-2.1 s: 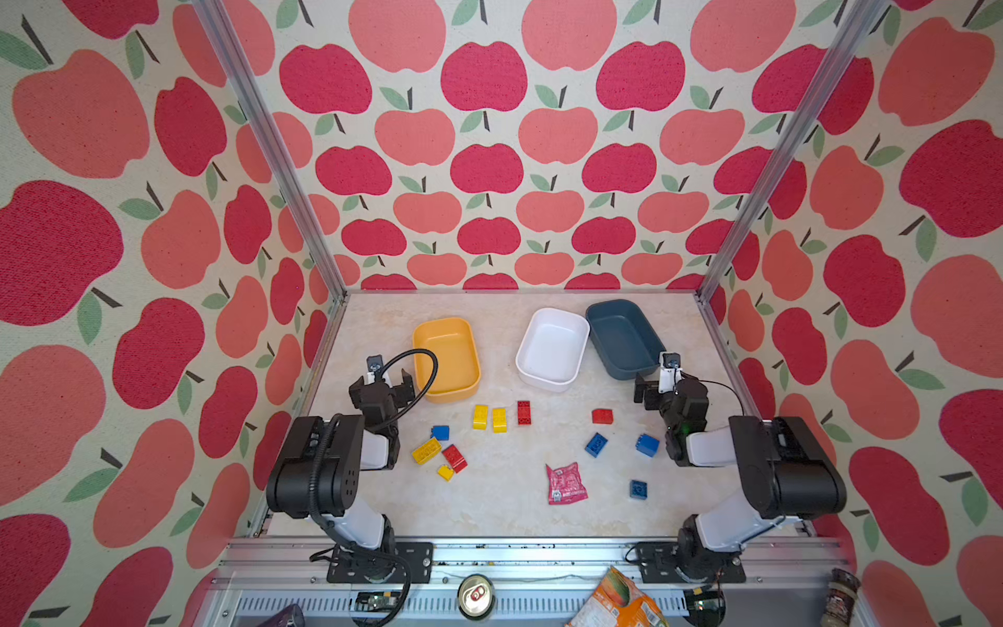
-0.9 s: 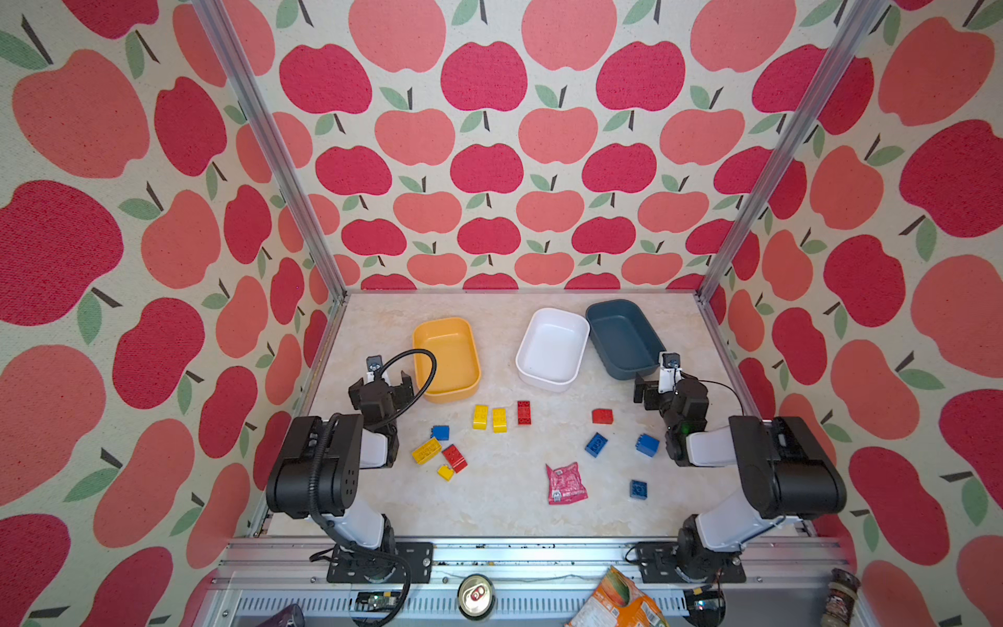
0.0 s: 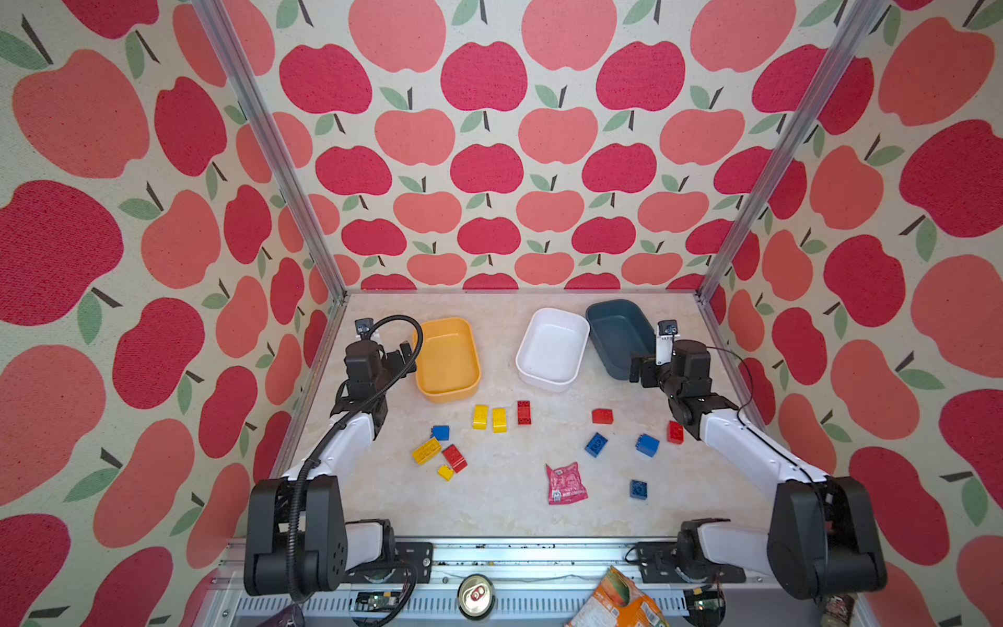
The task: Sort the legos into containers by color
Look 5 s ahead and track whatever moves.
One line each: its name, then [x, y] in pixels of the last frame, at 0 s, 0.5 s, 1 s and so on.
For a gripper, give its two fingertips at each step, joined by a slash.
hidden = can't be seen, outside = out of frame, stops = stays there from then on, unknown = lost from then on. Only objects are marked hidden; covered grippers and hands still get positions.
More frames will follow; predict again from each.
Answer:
yellow plastic container: [447, 357] [447, 357] [447, 357] [458, 355] [469, 353] stops
left gripper: [386, 346]/[411, 348] [411, 342]/[428, 354] [425, 335]/[437, 351] [443, 332]/[455, 347] [455, 330]/[466, 344] [446, 327]/[458, 341] [435, 329]/[447, 343] stops
right gripper: [633, 361]/[658, 359] [622, 361]/[647, 357] [602, 364]/[627, 359] [595, 360]/[619, 357] [584, 355]/[606, 349] [576, 358]/[593, 349] [575, 359]/[584, 354] [575, 358]/[583, 356] [570, 356]/[577, 355] [563, 354]/[571, 353] [559, 355]/[568, 352]

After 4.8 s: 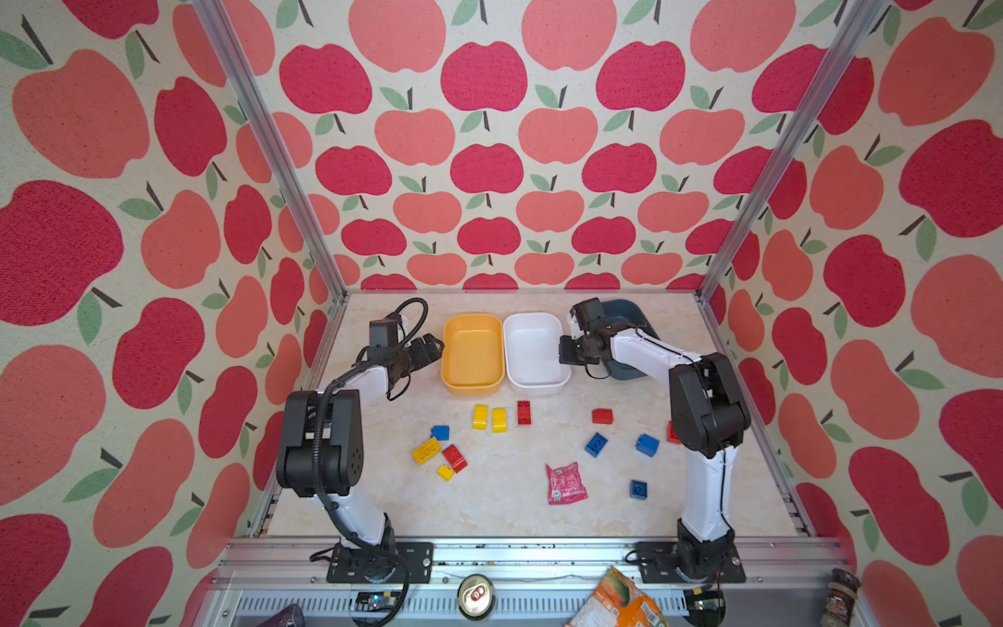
dark teal plastic container: [624, 339] [624, 339] [624, 339] [624, 339] [625, 339] [625, 335] [620, 334] [607, 342] [598, 348] stops
right gripper: [559, 354]/[567, 353] [558, 356]/[569, 352] [563, 356]/[577, 350] [597, 347]/[607, 342] [630, 338]/[638, 334] [650, 334]/[657, 332] [645, 340]/[651, 340] [633, 347]/[639, 347] [624, 352]/[630, 352] stops

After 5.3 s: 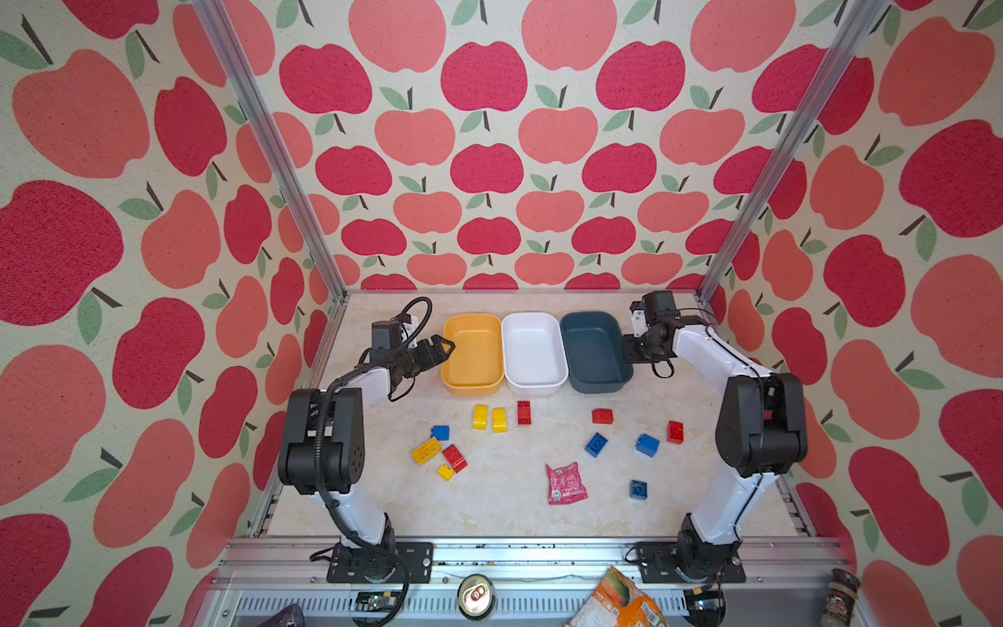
blue lego brick: [647, 445] [647, 445] [647, 445] [647, 445] [647, 445] [647, 445] [646, 445] hidden hidden hidden [595, 366]
right gripper: [622, 351]/[638, 353] [626, 352]/[642, 354] [632, 353]/[647, 356] [635, 379]/[655, 385] [634, 416]/[658, 425] [633, 432]/[658, 444] [635, 437]/[656, 447] [627, 407]/[645, 414] [611, 365]/[629, 371] [594, 357]/[614, 363] [586, 358]/[609, 364]

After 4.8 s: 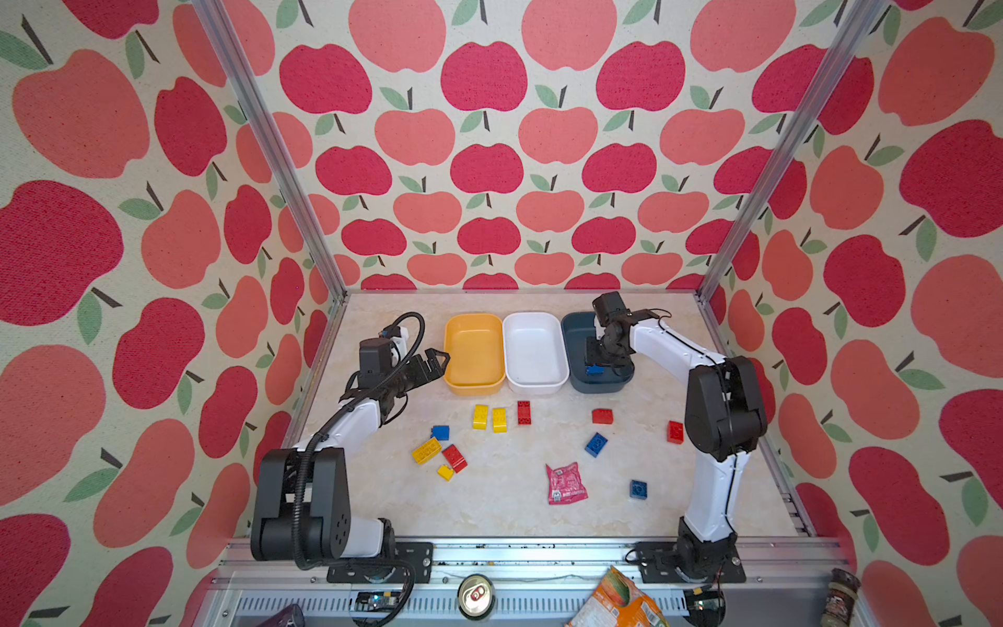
red lego brick: [675, 431] [675, 431] [675, 431] [675, 431] [675, 431] [674, 430] [667, 427] [641, 409] hidden hidden [539, 375]
right gripper: [586, 359]/[608, 365] [586, 356]/[611, 362] [619, 364]/[641, 368] [648, 398]/[672, 404] [660, 420]/[686, 427] [660, 426]/[683, 433] [657, 424]/[677, 428] [628, 404]/[647, 407] [581, 372]/[600, 375] [537, 358]/[556, 359] [530, 367]/[553, 367]

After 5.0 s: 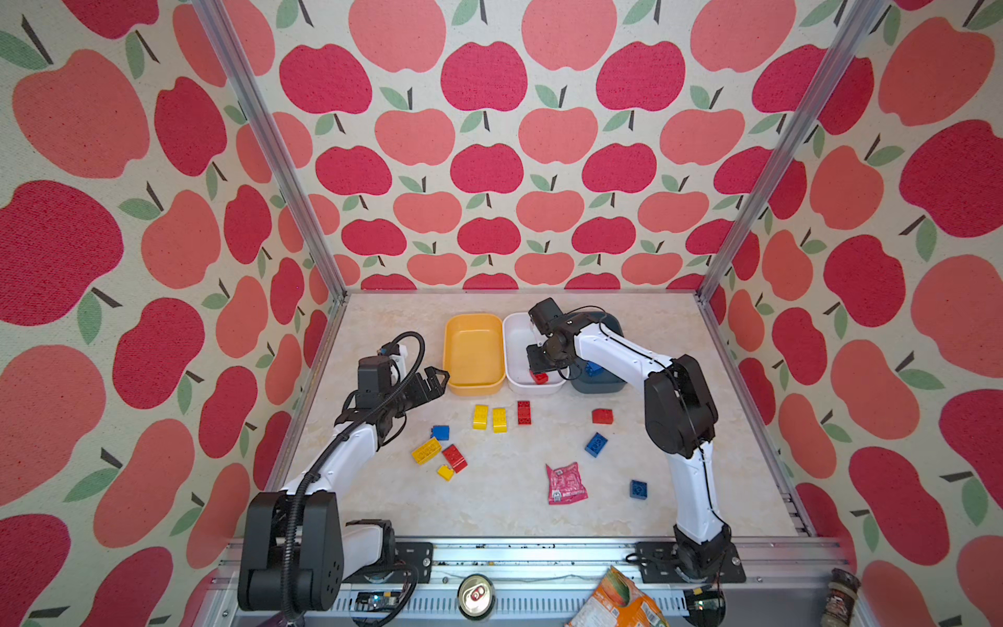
yellow lego brick: [480, 417] [480, 417] [480, 417] [480, 417] hidden hidden hidden hidden hidden hidden [473, 376]
left gripper: [431, 367]/[450, 376] [452, 379]/[465, 393] [480, 392]/[489, 412] [478, 408]/[496, 417] [473, 416]/[494, 419] [472, 418]/[490, 420] [474, 415]/[491, 417] [469, 400]/[486, 402] [461, 369]/[476, 374] [463, 364]/[477, 373] [465, 357]/[481, 371]
right gripper: [530, 367]/[553, 367] [534, 363]/[557, 363] [553, 367]/[575, 367] [572, 367]/[594, 368] stops

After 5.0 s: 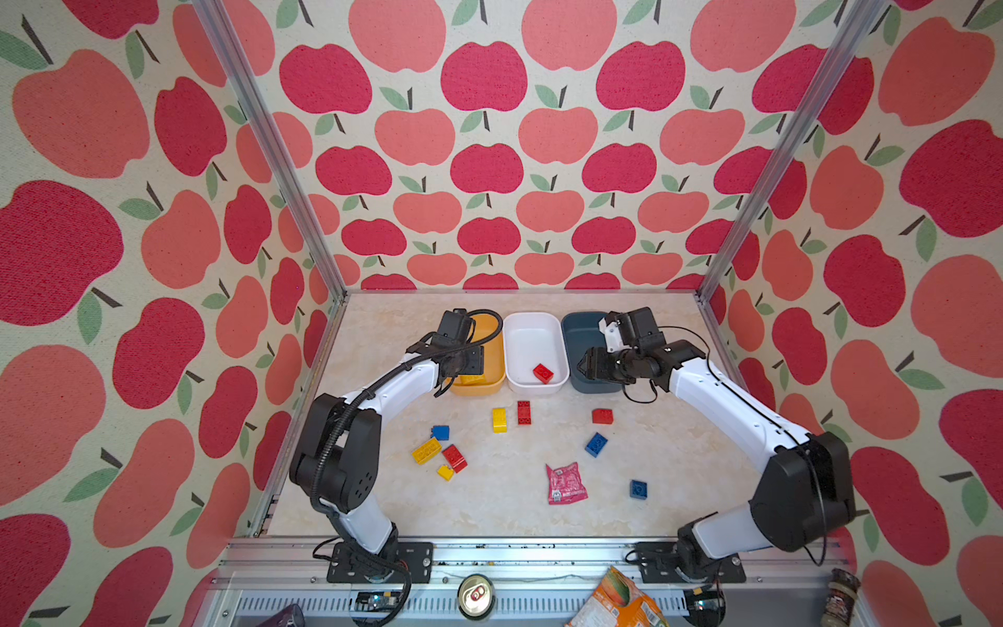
blue lego brick: [596, 444] [596, 444] [596, 444] [596, 444] [596, 444] [596, 428] [599, 398] [604, 386] [608, 374] [611, 367] hidden
right gripper: [578, 370]/[600, 371] [581, 402]/[604, 406] [581, 436]/[606, 443] [582, 442]/[606, 449] [584, 440]/[604, 448] [587, 424]/[605, 430] [591, 392]/[609, 399] [594, 378]/[614, 384] [597, 363]/[619, 369] [596, 363]/[619, 370] [590, 386]/[612, 394]

